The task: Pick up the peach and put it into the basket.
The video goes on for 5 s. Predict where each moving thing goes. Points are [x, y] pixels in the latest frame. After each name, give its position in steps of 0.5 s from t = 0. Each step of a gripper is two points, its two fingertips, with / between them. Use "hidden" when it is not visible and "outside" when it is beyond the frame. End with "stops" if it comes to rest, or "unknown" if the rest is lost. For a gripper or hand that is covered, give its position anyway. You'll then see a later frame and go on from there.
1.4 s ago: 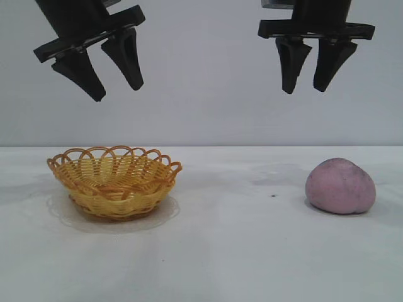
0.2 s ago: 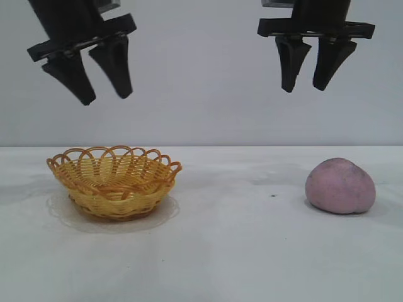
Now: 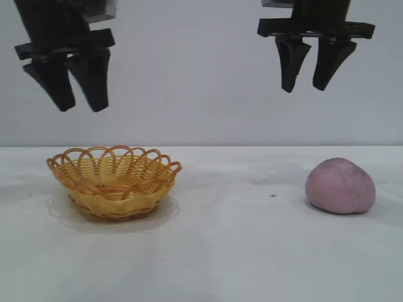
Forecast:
yellow wicker basket: [114, 182] [114, 182] [114, 182] [114, 183] [115, 184] [160, 151] [191, 140] [199, 163] [199, 175] [198, 180] [197, 181]
left gripper: [67, 109]/[100, 109] [74, 125]/[101, 125] [81, 142]/[102, 140] [87, 159]/[106, 160] [91, 170]/[95, 173] [108, 139]/[118, 135] [124, 137]/[133, 129] [128, 167]/[137, 157] [127, 180]/[138, 168] [120, 185]/[147, 169] [95, 185]/[155, 157]

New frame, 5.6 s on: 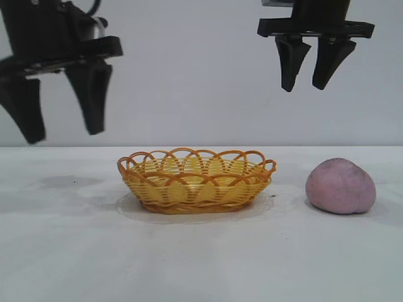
right gripper: [288, 91]/[320, 89] [289, 91]/[320, 89] [290, 92]/[321, 89] [290, 92]/[322, 89] [292, 92]/[323, 90] [293, 92]/[324, 90] [295, 94]/[326, 91] [299, 91]/[331, 88] [322, 59]/[356, 55] [315, 52]/[347, 55] [339, 111]/[375, 113]

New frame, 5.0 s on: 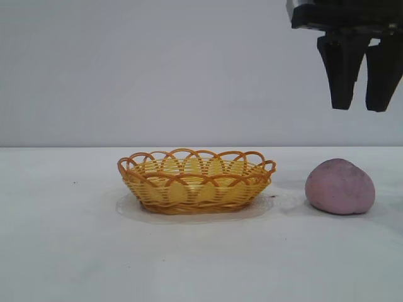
pink peach: [341, 187] [341, 187] [341, 188] [343, 181] [337, 115] [235, 105] [199, 149] [199, 164] [198, 171] stops
right gripper: [341, 109]/[376, 111] [326, 141]/[361, 143] [327, 172]/[358, 172] [341, 169]/[357, 163] [331, 102]/[345, 94] [238, 92]/[250, 85] [198, 136]/[212, 130] [193, 143]/[213, 142] [196, 135]/[222, 134] [285, 115]/[317, 113] outside

